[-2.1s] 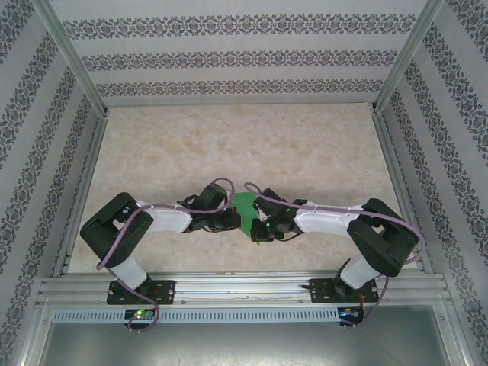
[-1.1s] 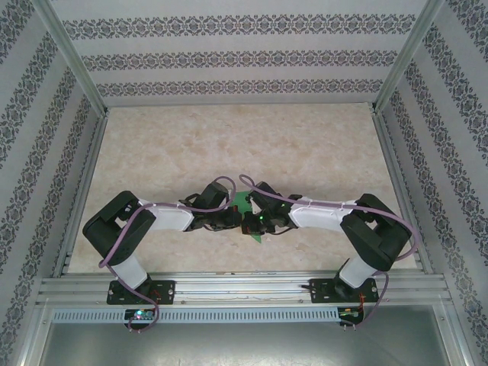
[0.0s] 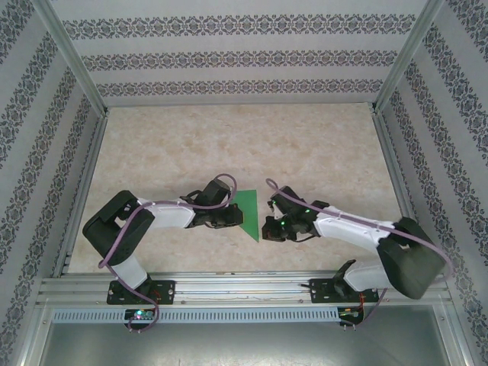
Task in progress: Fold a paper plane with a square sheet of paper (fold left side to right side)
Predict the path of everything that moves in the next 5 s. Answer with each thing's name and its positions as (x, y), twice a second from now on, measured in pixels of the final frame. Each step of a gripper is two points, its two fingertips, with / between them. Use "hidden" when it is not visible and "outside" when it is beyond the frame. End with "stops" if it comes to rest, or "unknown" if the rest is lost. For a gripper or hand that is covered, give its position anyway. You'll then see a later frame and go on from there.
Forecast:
robot's left gripper: (240, 221)/(242, 220) (222, 185)/(232, 185) (201, 206)/(216, 204) (208, 211)/(221, 208) (216, 205)/(228, 200) (228, 203)/(235, 199) (236, 199)/(241, 196) (237, 198)/(242, 194) stops
robot's right gripper: (264, 237)/(264, 237) (272, 211)/(285, 212) (257, 220)/(270, 218) (247, 221)/(256, 218) (252, 216)/(252, 216) (254, 213)/(254, 213) (254, 213)/(261, 212) (268, 212)/(283, 208) (247, 232)/(262, 223) (240, 230)/(253, 221) (244, 228)/(254, 221)

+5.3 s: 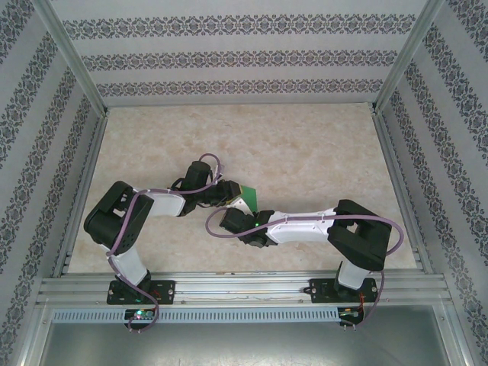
robot's left gripper: (238, 195)/(242, 192) (235, 192)/(240, 189) (196, 187)/(202, 182) (200, 201)/(206, 196) (221, 213)/(228, 209) (234, 211)/(241, 208) (240, 212)/(246, 209) stops
robot's right gripper: (247, 225)/(253, 221) (251, 222)/(251, 222) (251, 226)/(252, 225) (252, 226)/(252, 226) (248, 229)/(248, 229) (249, 228)/(249, 228) (249, 228)/(249, 228) (248, 227)/(250, 227) (251, 214)/(258, 215) stops

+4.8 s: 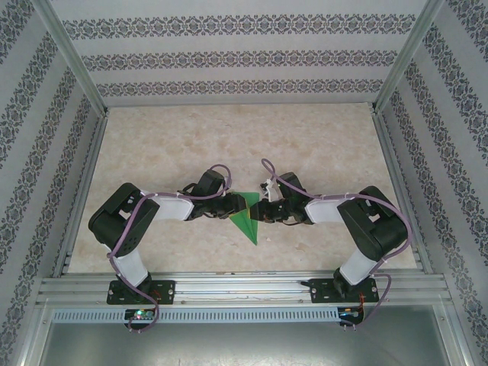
robot's left gripper: (239, 211)/(246, 208) (239, 211)/(246, 208) (239, 211)/(246, 208) (239, 211)/(246, 208) (238, 211)/(247, 207) (235, 202)/(243, 200) (252, 207)/(257, 205) (251, 210)/(256, 208) (248, 211)/(253, 209) stops
robot's right gripper: (248, 216)/(250, 216) (252, 217)/(252, 217) (254, 219)/(255, 219) (255, 220)/(256, 220) (256, 221)/(256, 221) (256, 221)/(256, 221) (256, 220)/(256, 221) (256, 220)/(256, 221) (255, 220)/(257, 221) (255, 219)/(258, 220) (263, 208)/(267, 209)

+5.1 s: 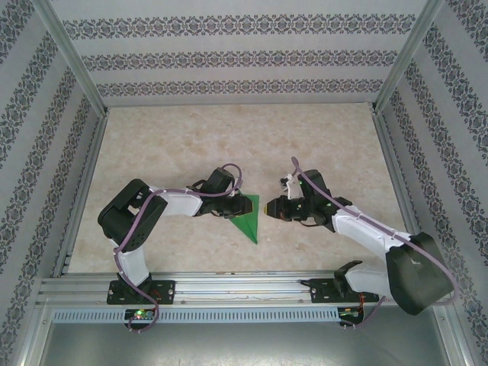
robot's right gripper: (264, 211)/(266, 212) (255, 229)/(256, 230) (248, 231)/(248, 231) (247, 233)/(247, 233) (249, 238)/(249, 238) (248, 239)/(248, 239) (249, 240)/(249, 240) (249, 241)/(250, 241) (248, 242)/(249, 242) (252, 249)/(252, 249) (255, 232)/(255, 232)

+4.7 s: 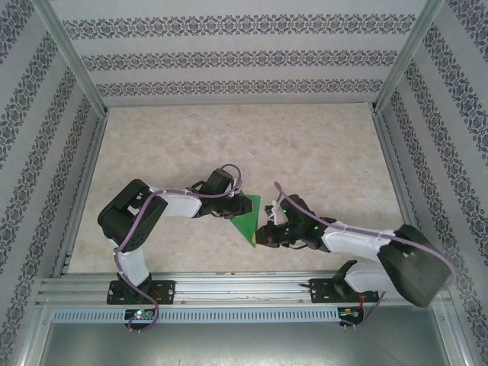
robot's left gripper: (247, 212)/(252, 210) (247, 212)/(252, 210) (247, 212)/(252, 210) (246, 212)/(252, 210) (247, 211)/(251, 210) (249, 210)/(253, 208) (246, 204)/(251, 203) (242, 193)/(247, 192) (238, 187)/(242, 185) (241, 187)/(245, 186) (250, 203)/(254, 202)
robot's right gripper: (253, 241)/(253, 241) (252, 228)/(252, 228) (252, 227)/(252, 227) (253, 228)/(254, 228) (254, 228)/(254, 228) (255, 227)/(255, 227) (255, 227)/(256, 227) (255, 225)/(255, 225) (255, 225)/(256, 225) (264, 223)/(264, 223) (263, 223)/(264, 223)

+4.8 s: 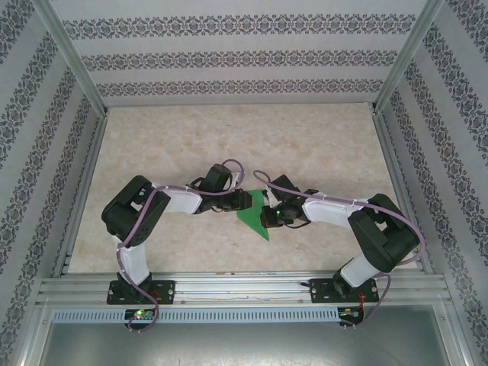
robot's left gripper: (249, 204)/(253, 204) (250, 203)/(253, 203) (249, 203)/(252, 203) (249, 203)/(251, 203) (248, 203)/(250, 203) (248, 203)/(250, 203) (248, 203)/(250, 203) (248, 204)/(250, 203) (249, 204)/(250, 204) (248, 203)/(253, 202) (241, 177)/(250, 177)
robot's right gripper: (264, 223)/(264, 223) (264, 224)/(264, 224) (257, 213)/(258, 213) (252, 216)/(252, 216) (253, 217)/(253, 217) (254, 222)/(255, 222) (257, 228)/(257, 228) (258, 235)/(259, 235) (261, 239)/(261, 239) (269, 250)/(269, 250) (267, 214)/(277, 216)

